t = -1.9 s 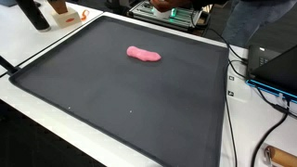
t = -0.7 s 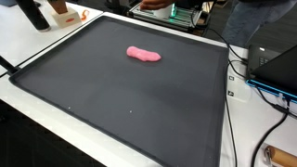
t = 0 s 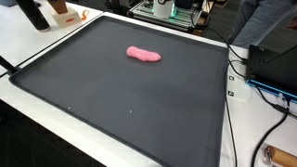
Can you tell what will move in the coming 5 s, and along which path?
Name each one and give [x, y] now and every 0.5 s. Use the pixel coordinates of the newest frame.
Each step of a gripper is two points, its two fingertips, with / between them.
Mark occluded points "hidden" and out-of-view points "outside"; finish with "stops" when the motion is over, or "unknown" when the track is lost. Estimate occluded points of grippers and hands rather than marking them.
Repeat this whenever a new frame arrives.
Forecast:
thin wooden stick: hidden hidden hidden hidden hidden hidden hidden [126, 36] [127, 40] [130, 39] [132, 39]
gripper: outside outside outside outside outside [123, 12]/[127, 9] [118, 27]/[121, 24] [119, 36]/[122, 34] [119, 40]/[122, 38] [117, 41]/[121, 39] [122, 38]/[127, 37]

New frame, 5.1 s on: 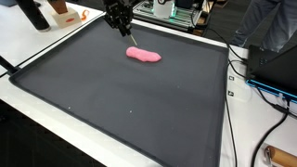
thin wooden stick: [133, 39] [141, 32] [145, 25] [147, 21] [149, 17] [154, 20] [161, 28] [164, 37] [163, 46] [162, 55] [161, 57]
gripper: [125, 37]/[129, 35] [134, 29]/[139, 29] [139, 19]/[145, 19] [145, 11]/[151, 11] [146, 10]/[152, 11] [152, 10]/[158, 12] [163, 19]/[169, 22] [167, 37]/[172, 39] [165, 50]/[169, 52] [164, 55]/[168, 57] [163, 57]/[167, 59]

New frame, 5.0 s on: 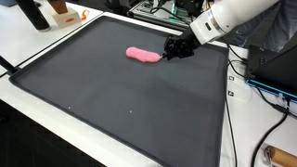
thin wooden stick: [161, 57] [160, 56] [159, 55] [158, 46] [158, 36] [160, 23] [162, 7] [165, 1] [164, 4] [162, 15] [159, 25]
gripper: [163, 57]/[167, 59] [160, 56]/[164, 58] [159, 53]/[164, 55] [158, 44]/[163, 46] [155, 33]/[160, 35] [157, 17]/[164, 19] [164, 0]/[172, 1] outside outside [161, 4]/[168, 4] [154, 24]/[160, 24]

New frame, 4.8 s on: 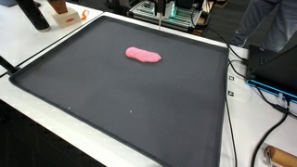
thin wooden stick: [160, 21] [156, 31] [152, 41] [149, 49] [149, 52] [149, 53] [149, 53] [149, 52] [151, 48] [150, 42] [154, 29]
gripper: [156, 16]/[162, 16] [152, 34]/[158, 34] [147, 45]/[153, 45] [145, 48]/[151, 48] [146, 50]/[151, 51] [146, 51]/[151, 51] [146, 51]/[151, 51] [146, 50]/[151, 51] [148, 47]/[153, 47] [147, 37]/[152, 38] [151, 23]/[158, 24]

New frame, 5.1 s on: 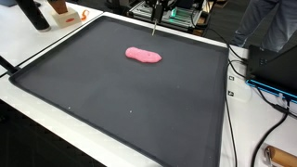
thin wooden stick: [155, 27] [157, 19] [160, 15] [161, 14] [155, 17] [144, 22] [133, 27] [128, 31] [128, 34] [127, 37] [126, 39]
gripper: [152, 21]/[158, 23] [154, 13]/[161, 15] [158, 8]/[164, 10] [158, 8]/[164, 10] [154, 6]/[160, 8] [133, 11]/[139, 11] [123, 23]/[128, 21] [118, 30]/[122, 27] [120, 34]/[123, 32] [119, 39]/[122, 36] [118, 40]/[121, 38]

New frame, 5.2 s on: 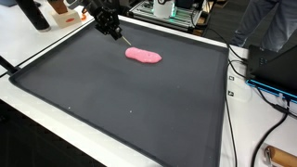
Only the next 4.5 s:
thin wooden stick: [125, 40] [126, 39] [129, 35] [132, 30] [137, 27] [141, 25] [143, 25] [145, 25] [145, 26] [151, 29]
gripper: [118, 40]/[121, 38] [118, 39]/[122, 37] [120, 35]/[124, 33] [124, 30]/[128, 28] [128, 25]/[133, 23] [133, 23]/[139, 22] [138, 23]/[144, 22] [139, 22]/[145, 22] [139, 22]/[145, 22] [147, 26]/[153, 27]

